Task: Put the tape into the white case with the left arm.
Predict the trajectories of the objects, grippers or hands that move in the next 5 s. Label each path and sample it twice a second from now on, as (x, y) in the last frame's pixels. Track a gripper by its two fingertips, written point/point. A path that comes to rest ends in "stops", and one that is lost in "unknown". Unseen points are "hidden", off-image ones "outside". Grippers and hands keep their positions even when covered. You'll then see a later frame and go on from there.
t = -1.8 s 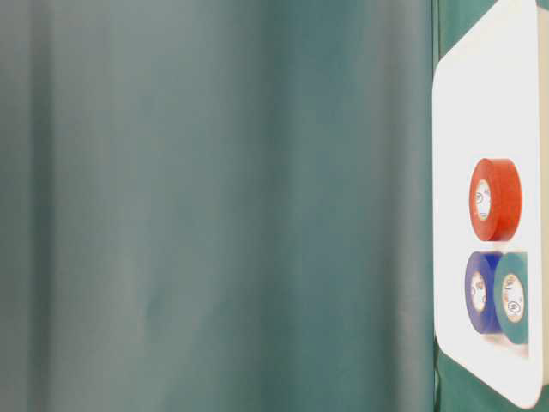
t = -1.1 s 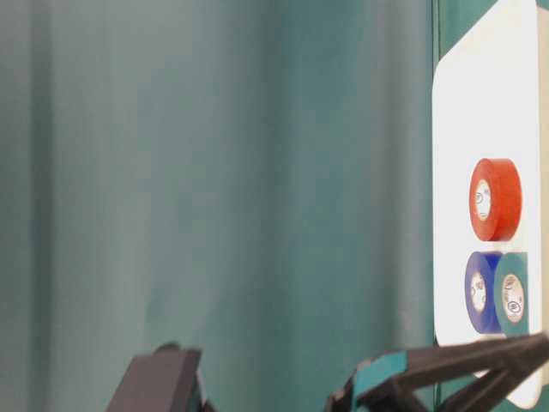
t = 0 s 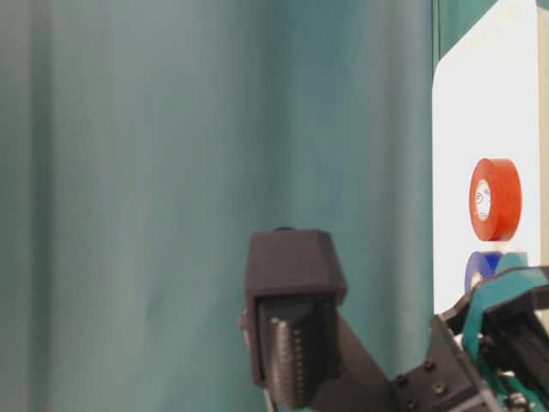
black tape roll: hidden hidden hidden hidden hidden (492, 184) (469, 142) (460, 114) (483, 105) (504, 96) (522, 89)
robot's left gripper: outside outside outside outside outside (508, 196)/(524, 200) (460, 133)/(470, 128) (457, 101)/(469, 95) (463, 93)/(477, 85) (450, 100)/(494, 79) (420, 128)/(463, 117)

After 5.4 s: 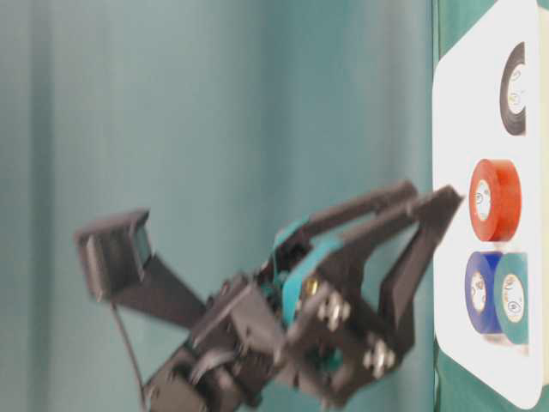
robot's left gripper: (396, 190)/(438, 200) (380, 266)/(423, 306) (380, 359)/outside outside outside outside outside (475, 381)/outside (526, 282)/outside outside outside

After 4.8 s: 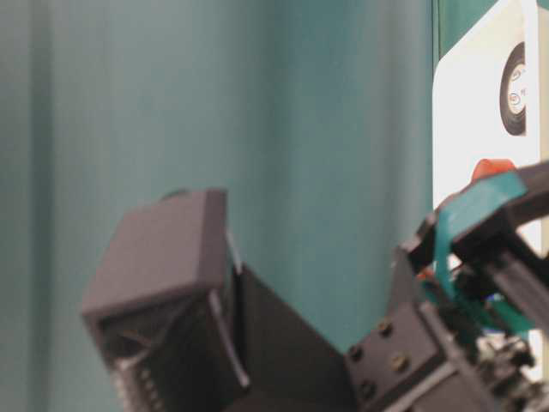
white tape roll: hidden hidden hidden hidden hidden hidden (520, 138) (462, 138) (453, 128) (465, 121) (489, 119)
robot's left gripper: outside outside outside outside outside outside (516, 143)/(543, 154) (455, 122)/(475, 125) (443, 115)/(460, 114) (430, 116)/(474, 115) (405, 138)/(456, 139)

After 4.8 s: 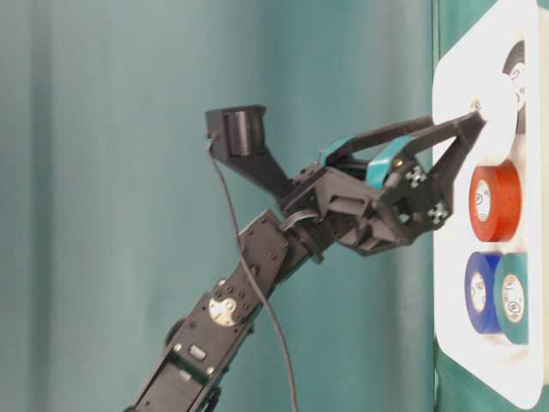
robot's left gripper: (420, 120)/(473, 118) (380, 180)/(427, 188) (378, 252)/(425, 278) (387, 334)/(432, 383) (406, 387)/outside (440, 407)/outside outside outside outside outside outside

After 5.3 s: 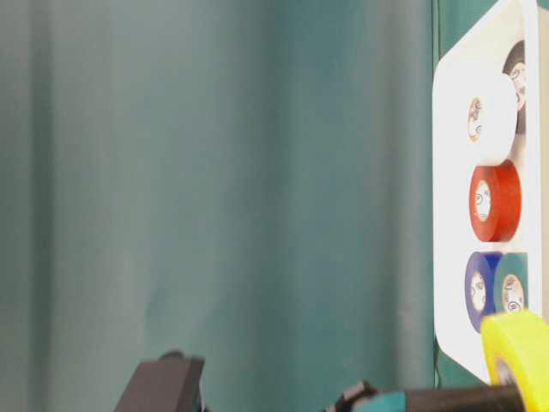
yellow tape roll: (524, 373) (494, 283) (469, 200) (499, 197) (523, 197) stops
robot's left gripper: (536, 391)/outside (485, 278)/(502, 288) (473, 193)/(491, 197) (478, 184)/(495, 188) (463, 193)/(521, 207) (441, 198)/(491, 212) (417, 239)/(462, 258) (405, 300)/(436, 326) (414, 374)/outside outside outside

